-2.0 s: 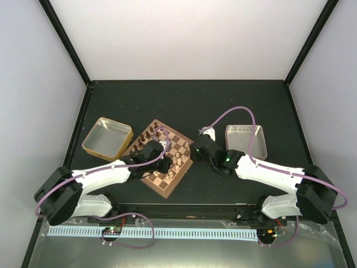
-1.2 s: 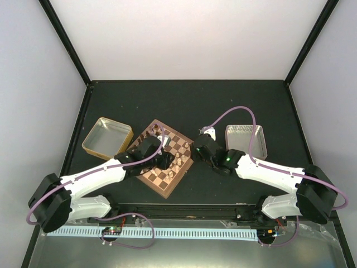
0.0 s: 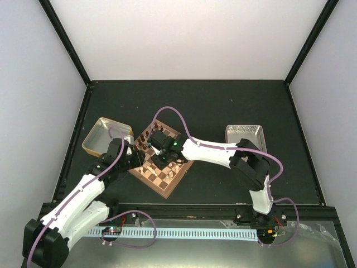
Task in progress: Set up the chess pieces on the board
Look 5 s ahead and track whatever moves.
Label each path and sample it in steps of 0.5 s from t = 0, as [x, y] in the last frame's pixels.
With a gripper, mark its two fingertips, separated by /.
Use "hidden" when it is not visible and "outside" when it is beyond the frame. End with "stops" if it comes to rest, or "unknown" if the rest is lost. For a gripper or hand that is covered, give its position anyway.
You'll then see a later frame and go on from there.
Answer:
light wooden chess piece: hidden hidden hidden hidden hidden hidden [156, 152] [155, 151] [154, 151] [154, 162] [155, 174]
robot's left gripper: [140, 157]/[144, 155] [141, 158]/[145, 156] [141, 158]/[145, 157] [141, 158]/[145, 157] [141, 160]/[146, 158] [145, 161]/[152, 158] [146, 154]/[151, 152] [152, 153]/[157, 154] [154, 152]/[156, 152] [155, 155]/[156, 155] [151, 181]/[152, 181]
robot's right gripper: [156, 163]/[160, 159] [158, 163]/[160, 161] [158, 161]/[160, 159] [157, 159]/[160, 157] [160, 163]/[161, 162] [155, 159]/[156, 158] [158, 151]/[159, 151] [154, 147]/[155, 149] [153, 149]/[154, 150] [156, 146]/[163, 150] [177, 138]/[187, 141]

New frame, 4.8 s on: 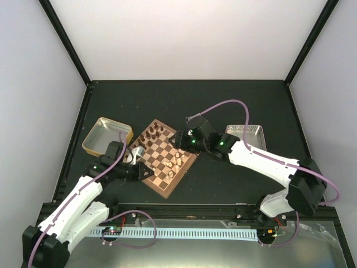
light wooden chess piece: [155, 174] hidden hidden hidden hidden [158, 181] stops
robot's left gripper: [152, 173]/[153, 173] [152, 185]/[154, 185] [155, 184]/[157, 183] [154, 183]/[159, 183] [156, 181]/[159, 181] [156, 180]/[160, 180] [155, 173]/[160, 173] [156, 158]/[164, 156] [159, 158]/[165, 156] [161, 161]/[166, 159] [163, 162]/[167, 160]
robot's right gripper: [170, 140]/[179, 143] [184, 141]/[194, 143] [186, 141]/[197, 142] [188, 140]/[199, 142] [188, 141]/[199, 142] [188, 142]/[199, 143] [180, 147]/[188, 146] [166, 155]/[171, 153] [169, 159]/[172, 158] [168, 162]/[171, 161] [168, 163]/[171, 162]

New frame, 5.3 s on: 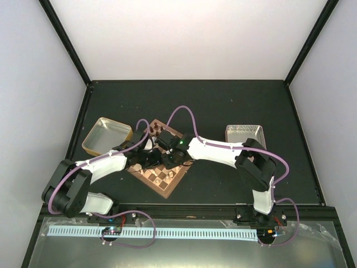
robot's left gripper: [163, 163]/[167, 161] [164, 162]/[166, 161] [157, 159]/[159, 158] [153, 153]/[155, 152] [156, 150]/[157, 149] [156, 152]/[158, 150] [158, 157]/[162, 156] [160, 157]/[162, 157] [158, 156]/[159, 156] [156, 163]/[158, 163] [162, 169]/[164, 169]
robot's right gripper: [169, 164]/[171, 163] [169, 163]/[171, 163] [168, 163]/[171, 162] [163, 156]/[169, 153] [155, 157]/[163, 151] [157, 155]/[159, 154] [161, 159]/[162, 157] [161, 161]/[161, 159] [160, 163]/[165, 153] [181, 146]/[194, 143] [193, 144]/[206, 145]

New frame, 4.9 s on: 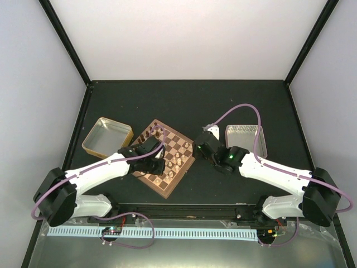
tall light wooden chess piece: hidden hidden hidden [152, 170] [152, 170] hidden hidden hidden [150, 157] stops
robot's left gripper: [161, 169]/[163, 169] [164, 169]/[167, 169] [163, 168]/[168, 170] [160, 161]/[167, 162] [128, 147]/[135, 145] [126, 154]/[133, 151] [128, 156]/[135, 153] [134, 158]/[143, 153] [145, 154]/[152, 148] [147, 153]/[150, 151] [146, 153]/[150, 151]
robot's right gripper: [193, 144]/[206, 145] [194, 144]/[206, 145] [194, 144]/[206, 145] [188, 146]/[200, 146] [152, 161]/[162, 155] [151, 175]/[157, 170] [153, 171]/[155, 170] [155, 165]/[156, 164] [151, 158]/[152, 156] stops

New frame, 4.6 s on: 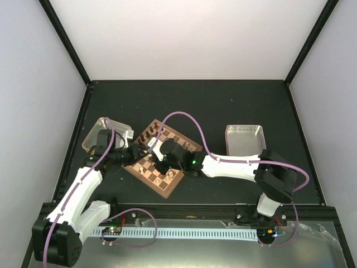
tall light wooden chess piece: [149, 156] [149, 155] [148, 155] [148, 155] [147, 155] [161, 173] [163, 176] [163, 176] [164, 176] [166, 176] [167, 176]
robot's left gripper: [147, 153]/[150, 151] [146, 153]/[149, 151] [145, 152]/[149, 150] [146, 152]/[148, 150] [144, 150]/[146, 150] [159, 171]/[162, 172] [162, 172]/[164, 173] [159, 171]/[162, 172] [158, 170]/[161, 171] [161, 171]/[164, 173] [161, 173]/[164, 174]
robot's right gripper: [151, 158]/[152, 156] [151, 158]/[152, 156] [151, 158]/[152, 156] [152, 158]/[154, 156] [171, 149]/[172, 148] [184, 140]/[186, 139] [185, 141]/[187, 141] [185, 142]/[187, 141] [184, 142]/[186, 141] stops

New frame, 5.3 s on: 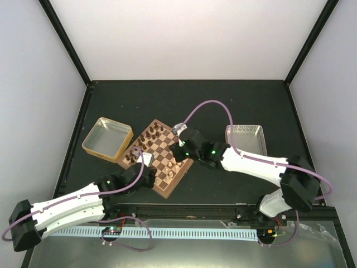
robot's left gripper: [153, 169]/[156, 169] [143, 160]/[146, 160] [145, 162]/[148, 162] [147, 163]/[149, 164] [145, 163]/[152, 164] [145, 161]/[154, 162] [152, 165]/[160, 166] [158, 173]/[166, 176] [162, 178]/[170, 181] [167, 176]/[170, 178] [167, 177]/[170, 178]
robot's right gripper: [170, 147]/[172, 147] [157, 155]/[159, 154] [156, 159]/[162, 156] [163, 159]/[169, 157] [169, 172]/[174, 170] [169, 175]/[174, 173] [169, 175]/[172, 173] [174, 172]/[176, 171] [185, 168]/[188, 167] [187, 167]/[190, 166] [190, 163]/[193, 162]

